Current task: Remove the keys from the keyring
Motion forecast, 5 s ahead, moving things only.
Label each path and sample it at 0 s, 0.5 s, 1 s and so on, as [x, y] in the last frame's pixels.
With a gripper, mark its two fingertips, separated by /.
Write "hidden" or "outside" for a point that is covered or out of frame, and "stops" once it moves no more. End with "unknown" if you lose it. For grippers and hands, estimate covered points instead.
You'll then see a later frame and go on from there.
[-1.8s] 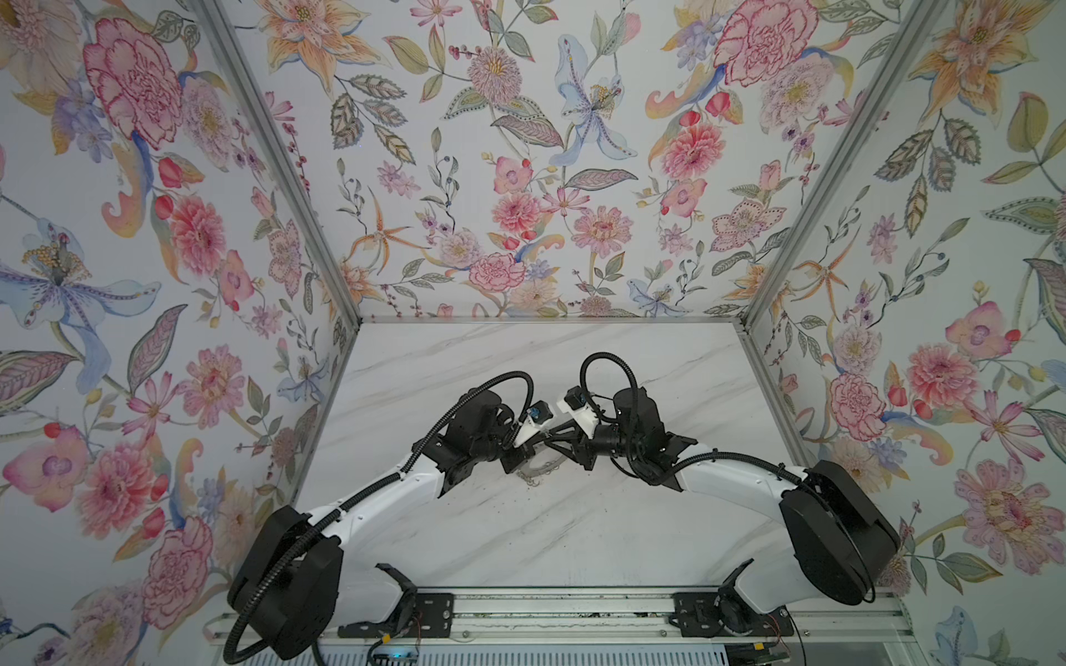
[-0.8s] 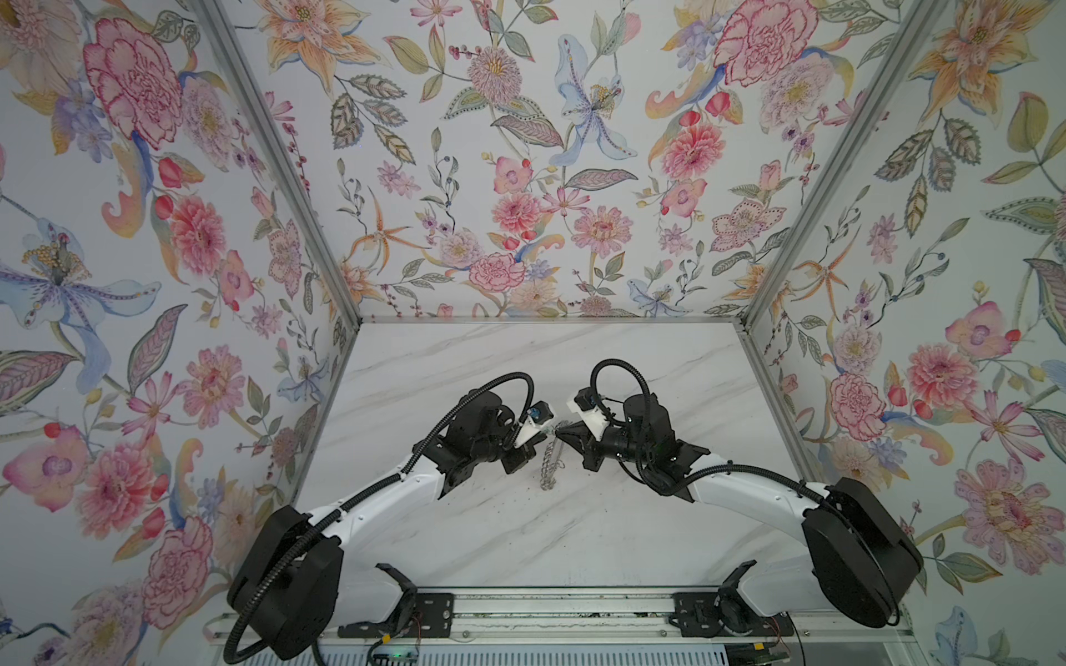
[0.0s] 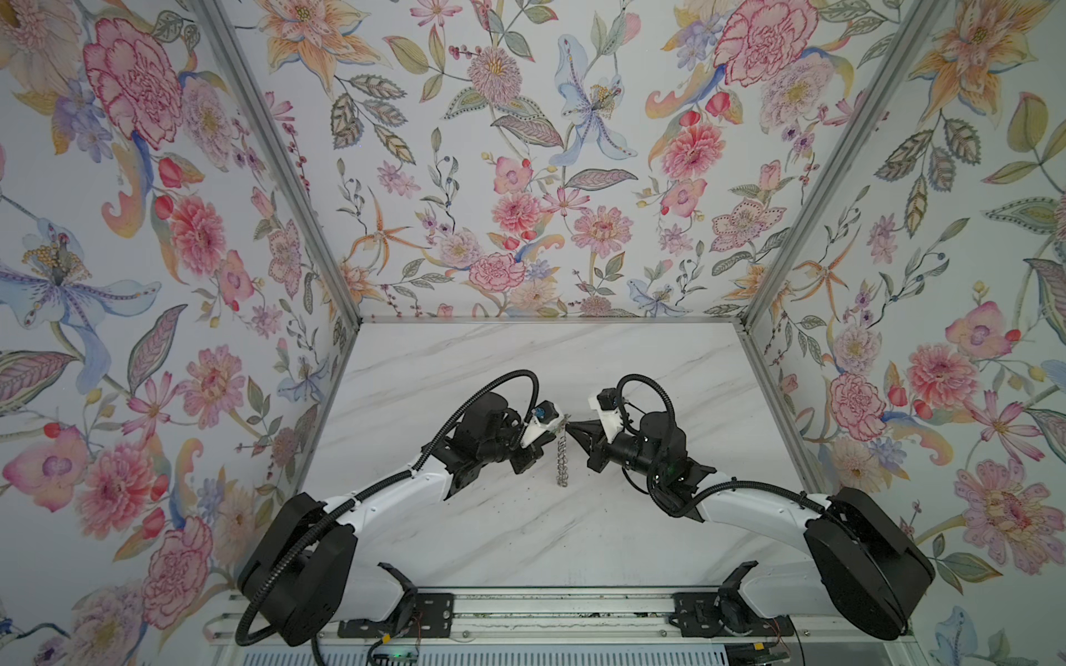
large grey metal keyring: [561, 455] [571, 445] [562, 437] [565, 441] [568, 440] [558, 441] [568, 438] [559, 438] [550, 438] stops
key with yellow tag: hidden hidden [558, 415] [558, 421] [553, 428] [545, 431] [536, 435] hidden hidden hidden hidden
robot's left gripper: [554, 437]/[555, 438] [562, 432]/[562, 433] [541, 414]/[549, 426] [548, 398]/[558, 411] [553, 404]/[560, 412] [557, 409]/[561, 413] [557, 412]/[557, 412] [543, 409]/[543, 409] stops
robot's right gripper: [567, 424]/[567, 424] [569, 413]/[569, 413] [577, 397]/[577, 397] [567, 409]/[567, 409] [567, 411]/[567, 411] [560, 413]/[560, 413] [558, 411]/[558, 411] [561, 410]/[564, 401] [537, 426]/[544, 413] [533, 422]/[536, 418] [535, 422]/[535, 421]

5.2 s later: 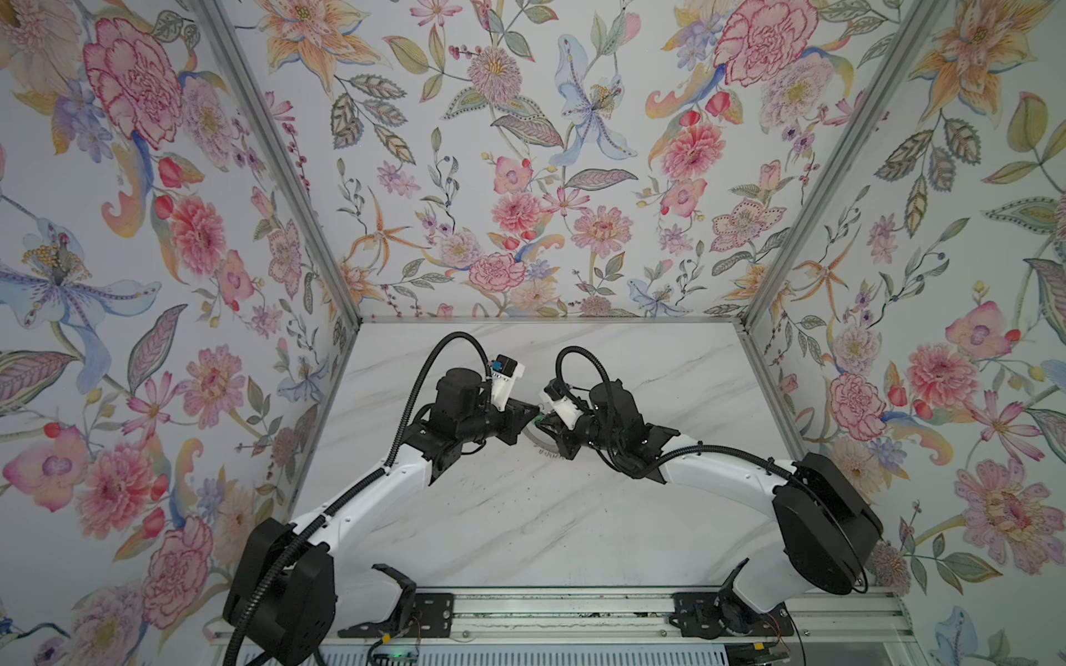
robot's left gripper: [537, 410]/[537, 410] [538, 416]/[538, 416] [528, 423]/[528, 423] [517, 403]/[528, 409] [543, 419]/[548, 423] [547, 418]/[553, 423] [551, 418]/[555, 422] stops
robot's right gripper: [538, 421]/[539, 420] [545, 419]/[546, 418] [539, 423]/[540, 421] [563, 424]/[564, 423] [559, 426]/[560, 425] stops

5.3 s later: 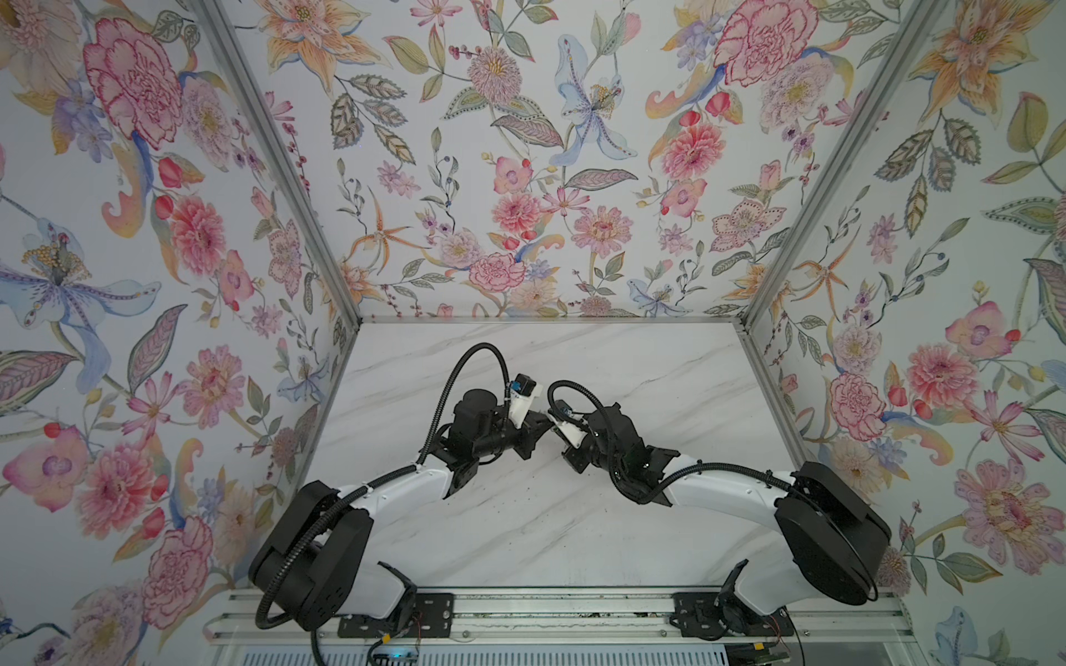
robot's left gripper: [555, 421]/[556, 421] [548, 421]/[548, 421] [544, 430]/[544, 430] [537, 427]/[540, 430] [533, 426]/[540, 432] [542, 417]/[549, 422] [547, 417]/[552, 421] [547, 425]/[548, 426] [547, 427]/[547, 427] [538, 438]/[538, 438] [526, 440]/[532, 445]

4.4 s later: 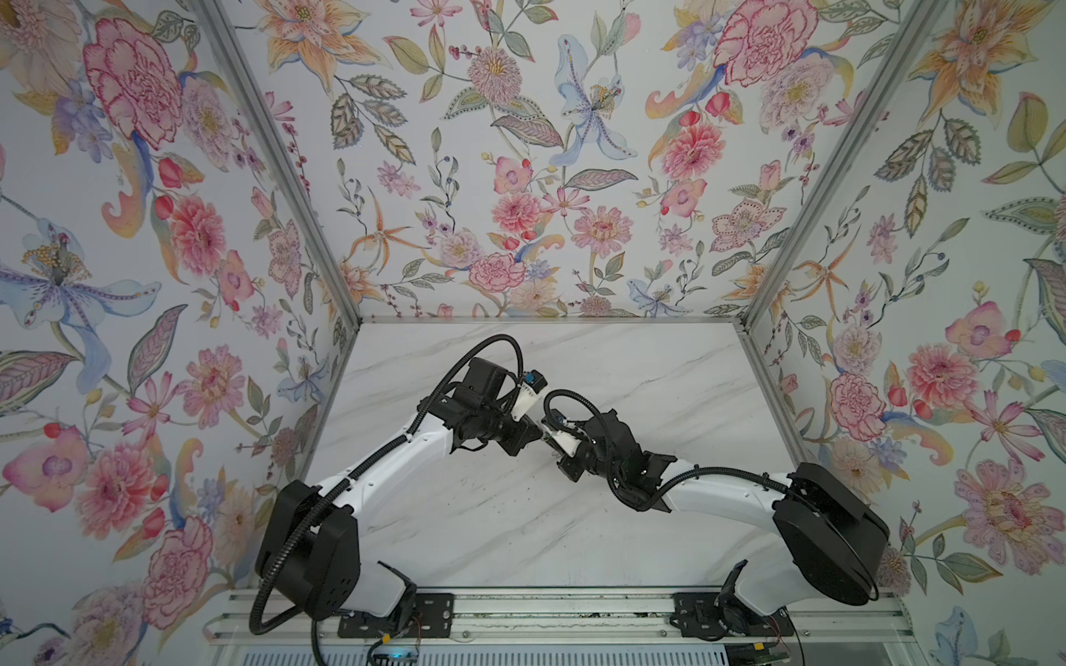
key with yellow tag: hidden hidden [543, 426] hidden hidden hidden hidden hidden hidden hidden [515, 451]
robot's left gripper: [539, 435]/[539, 435] [535, 438]/[537, 440] [526, 430]/[535, 436] [541, 418]/[547, 424] [547, 419]/[551, 422] [548, 419]/[551, 422] [549, 424]/[550, 424] [546, 425]/[546, 425] [539, 436]/[539, 436] [539, 435]/[539, 435] [517, 435]/[517, 435]

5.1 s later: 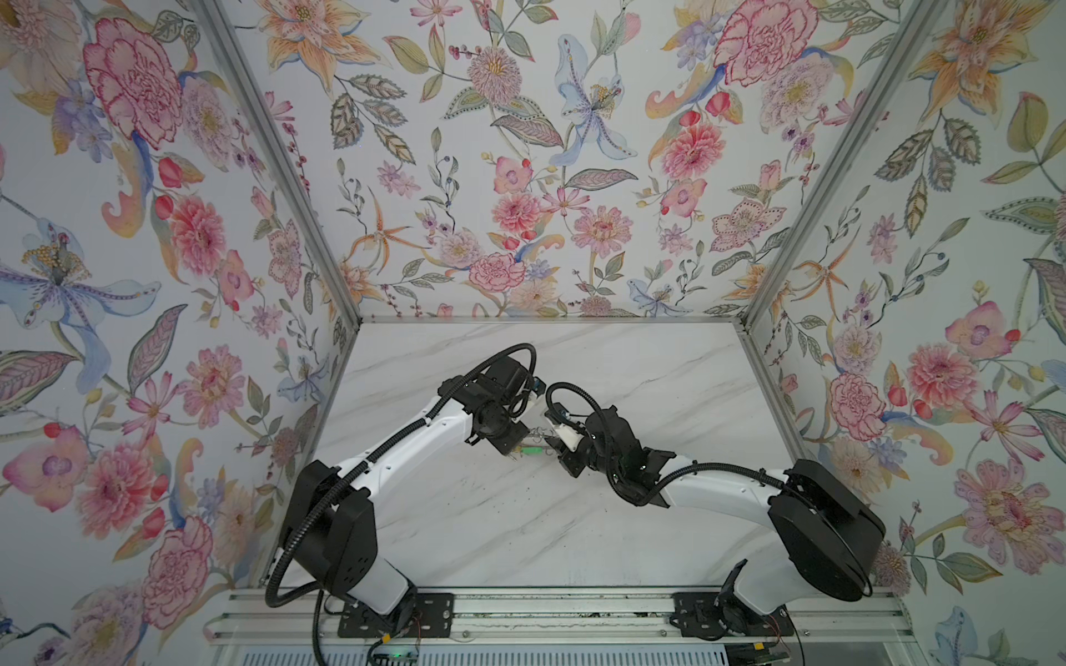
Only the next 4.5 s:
large grey metal keyring: [543, 440] [542, 437] [589, 398] [623, 391] [608, 435] stops
key with green tag: [531, 448] [481, 466] stops
key with yellow tag: [515, 451] hidden [565, 381] [621, 363] [607, 406] stops
robot's left gripper: [511, 435]/[511, 435] [506, 428]/[506, 428] [580, 366]/[580, 366] [611, 374]/[611, 374] [553, 412]/[572, 425] [443, 388]/[483, 398] [365, 442]/[410, 434] [360, 431]/[405, 423] [384, 428]/[427, 427] [393, 406]/[435, 410]
robot's right gripper: [546, 437]/[553, 428] [548, 434]/[556, 425] [595, 407]/[607, 401] [628, 415]/[641, 411] [627, 417]/[640, 414] [691, 401]/[723, 408] [708, 417]/[746, 426] [693, 411]/[731, 417] [690, 410]/[732, 415] [685, 408]/[726, 411]

